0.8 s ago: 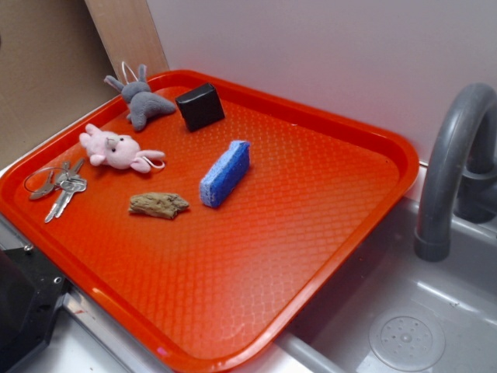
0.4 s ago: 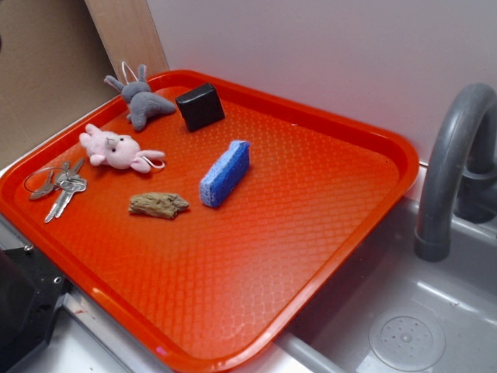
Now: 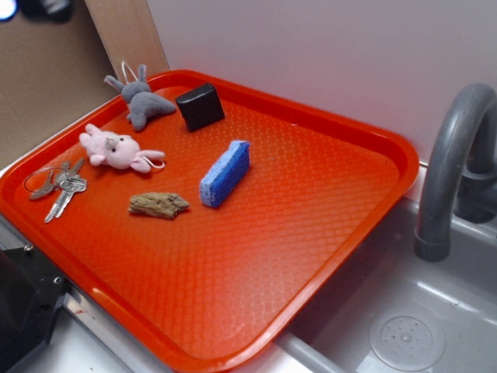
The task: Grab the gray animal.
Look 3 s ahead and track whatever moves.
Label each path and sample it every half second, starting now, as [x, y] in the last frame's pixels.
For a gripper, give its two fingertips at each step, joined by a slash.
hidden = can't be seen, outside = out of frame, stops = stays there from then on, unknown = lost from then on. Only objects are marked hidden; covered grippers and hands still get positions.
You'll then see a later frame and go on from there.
gray plush bunny: [143, 102] [143, 102] [143, 102] [143, 102] [136, 102] [118, 81] [107, 69]
robot's right gripper: [8, 18]/[53, 20] [44, 6]/outside [75, 51]/[129, 50] [104, 72]/[152, 70] [112, 95]/[151, 94] [117, 85]/[147, 88] [111, 38]/[137, 50]

